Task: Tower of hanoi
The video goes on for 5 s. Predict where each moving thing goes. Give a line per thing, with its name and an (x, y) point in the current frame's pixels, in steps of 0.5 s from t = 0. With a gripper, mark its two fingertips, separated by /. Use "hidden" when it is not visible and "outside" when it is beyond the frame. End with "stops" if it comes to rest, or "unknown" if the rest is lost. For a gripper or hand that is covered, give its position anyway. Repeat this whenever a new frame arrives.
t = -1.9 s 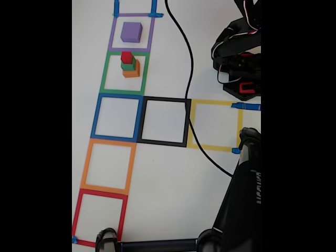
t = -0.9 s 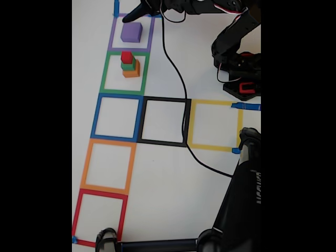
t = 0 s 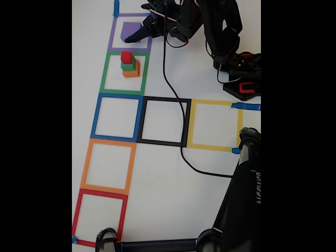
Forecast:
purple cube: (132, 32) (132, 32) (132, 32) (132, 32) (132, 32) (132, 32) (132, 30) (128, 27) (113, 12) (103, 2) (110, 7)
black robot gripper: (125, 41)/(141, 6) (124, 45)/(139, 12) (125, 48)/(139, 16) (123, 51)/(138, 20) (124, 48)/(138, 20) (125, 44)/(138, 21) (126, 39)/(137, 21) (123, 36)/(134, 19) (111, 21)/(120, 8) (102, 11)/(110, 0) (111, 19)/(117, 0)

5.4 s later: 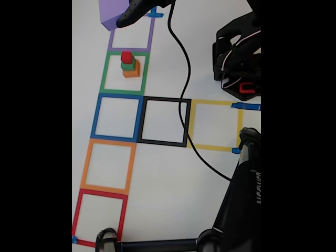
purple cube: (115, 12) (102, 60) (106, 101) (114, 108) (120, 111) (118, 113) stops
black robot gripper: (117, 25)/(122, 0) (108, 75)/(103, 44) (111, 113)/(105, 89) (119, 120)/(114, 95) (124, 122)/(119, 99) (121, 124)/(116, 101) (121, 123)/(116, 99) (126, 129)/(116, 99) (121, 100)/(116, 82) (133, 60)/(132, 51) (156, 19)/(157, 12)

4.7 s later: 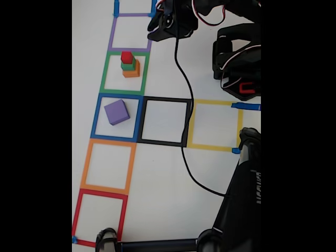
red cube: (127, 57) (127, 57) (127, 57) (127, 57) (127, 57) (127, 57) (127, 57) (127, 57) (126, 56) (120, 50) (118, 32)
black robot gripper: (148, 37)/(148, 29) (161, 7)/(163, 0) (132, 48)/(139, 25) (124, 59)/(130, 33) (121, 64)/(127, 38) (120, 67)/(125, 43) (120, 69)/(125, 47) (122, 68)/(125, 50) (121, 60)/(124, 49) (116, 56)/(118, 44) (115, 40)/(117, 25)

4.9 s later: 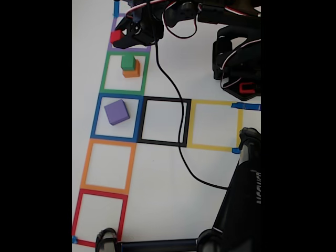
red cube: (117, 37) (123, 12) (112, 48) (103, 90) (107, 96) (112, 102) (115, 107) stops
black robot gripper: (114, 45)/(116, 31) (120, 20)/(122, 3) (110, 56)/(109, 40) (102, 97)/(99, 84) (106, 103)/(104, 90) (110, 109)/(108, 96) (114, 115)/(111, 101) (115, 121)/(110, 102) (106, 107)/(103, 92) (119, 67)/(118, 58) outside

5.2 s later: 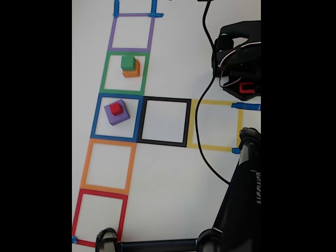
green cube: (129, 63) (129, 63) (129, 63) (129, 63) (129, 63) (129, 63) (129, 63) (129, 63) (128, 63) (127, 62) (119, 58)
black robot gripper: outside (156, 18)/(163, 0) (147, 36)/(153, 14) (138, 54)/(144, 28) (129, 71)/(134, 43) (125, 75)/(130, 47) (124, 76)/(128, 50) (125, 76)/(129, 53) (125, 73)/(129, 54) (124, 69)/(127, 54) (117, 65)/(120, 49)

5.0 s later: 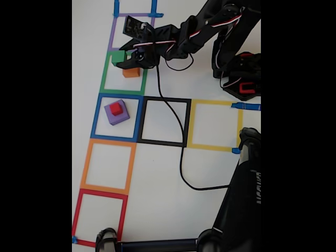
green cube: (119, 58) (127, 29) hidden hidden (134, 12) (134, 17) (134, 26) (136, 31) stops
black robot gripper: (117, 65)/(120, 49) (125, 37)/(130, 20) outside (135, 4)/(142, 0) (132, 12)/(140, 3) (129, 23)/(138, 10) (129, 32)/(138, 19) (130, 40)/(139, 24) (125, 38)/(136, 18) (127, 29)/(136, 13) (138, 20)/(140, 13)

